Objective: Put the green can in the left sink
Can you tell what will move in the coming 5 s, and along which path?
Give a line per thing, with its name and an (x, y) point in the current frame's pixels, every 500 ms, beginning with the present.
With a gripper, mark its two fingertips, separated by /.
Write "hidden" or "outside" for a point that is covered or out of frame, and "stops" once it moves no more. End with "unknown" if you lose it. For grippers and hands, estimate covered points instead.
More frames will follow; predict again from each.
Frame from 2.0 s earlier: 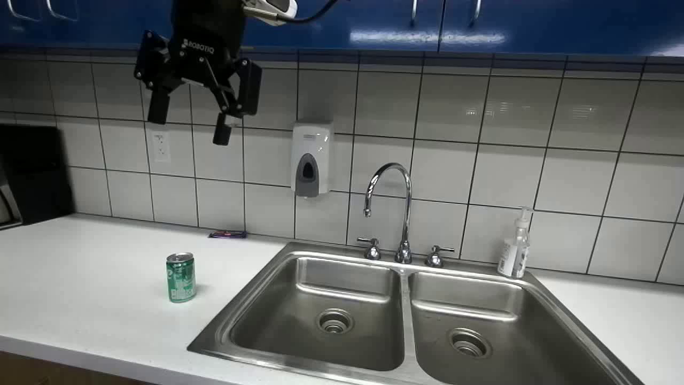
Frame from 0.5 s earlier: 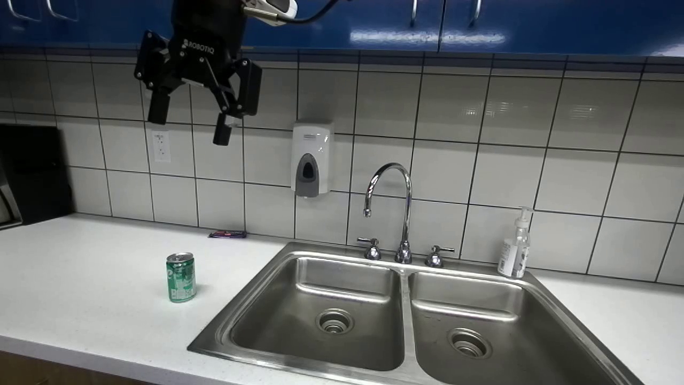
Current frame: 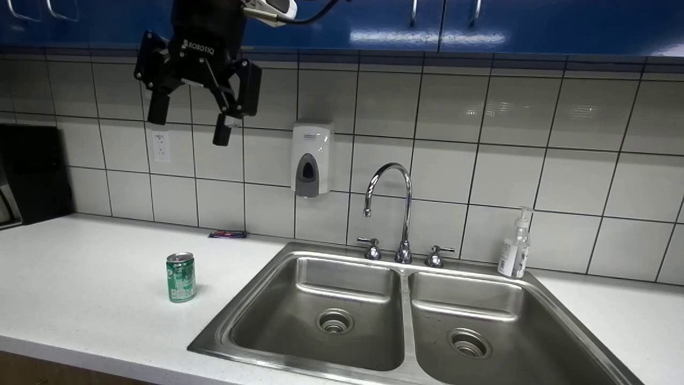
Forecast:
gripper: (222, 144)/(160, 125) (202, 175)/(137, 154) (194, 202)/(129, 184) (191, 219)/(131, 209) (203, 228)/(150, 225) (201, 257)/(152, 258) (196, 271)/(148, 273) (198, 276)/(152, 278) (195, 275)/(152, 278) (199, 278)/(157, 282) (197, 281)/(166, 284)

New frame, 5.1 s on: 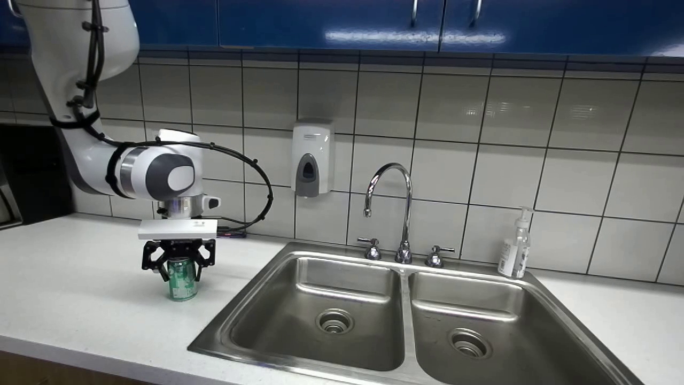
green soda can: (182, 277) (190, 272) (212, 251) (241, 241) (265, 242) (287, 251) (304, 266) (311, 284) (316, 304) (318, 325) (323, 338)
gripper: (197, 280)/(166, 284) (204, 275)/(175, 278) (225, 256)/(198, 257) (254, 246)/(228, 246) (277, 247)/(252, 246) (300, 256)/(275, 254) (317, 273)/(291, 269) (324, 292)/(299, 288) (329, 310)/(304, 305) (330, 334)/(305, 328) (336, 346)/(310, 339)

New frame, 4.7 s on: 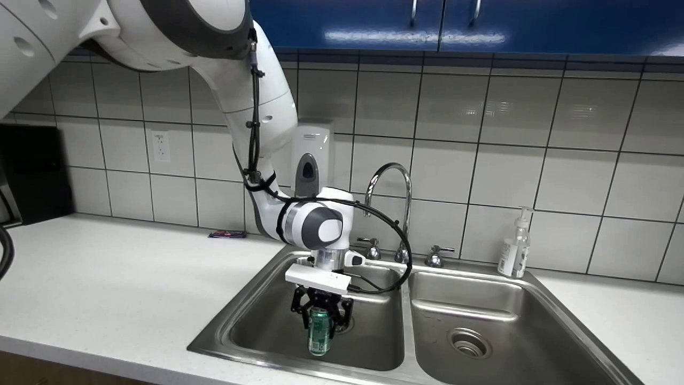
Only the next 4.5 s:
gripper: (331, 339)/(306, 333) (337, 348)/(312, 342) (339, 349)/(313, 342) (343, 345)/(309, 336) (343, 333)/(310, 325) (344, 301)/(312, 295) (335, 279)/(302, 274) (301, 270)/(266, 266) (265, 261)/(227, 258) (229, 261)/(185, 258)

